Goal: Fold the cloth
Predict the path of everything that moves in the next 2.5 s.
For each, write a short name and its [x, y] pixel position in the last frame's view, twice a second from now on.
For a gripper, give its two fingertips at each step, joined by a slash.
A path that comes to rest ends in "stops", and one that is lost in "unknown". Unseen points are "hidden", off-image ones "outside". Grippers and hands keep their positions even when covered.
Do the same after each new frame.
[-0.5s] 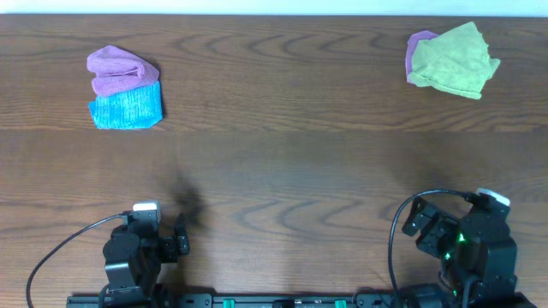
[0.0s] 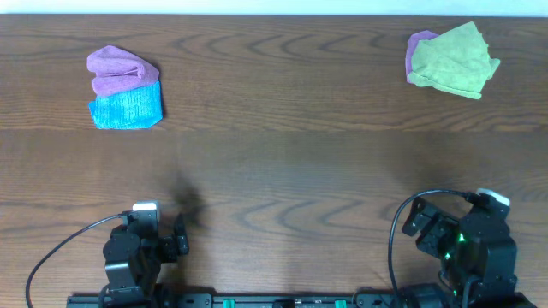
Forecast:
robot's right gripper: [416, 199]/[462, 221] [419, 198]/[464, 221] [394, 206]/[440, 212] [381, 214]/[425, 215] stops

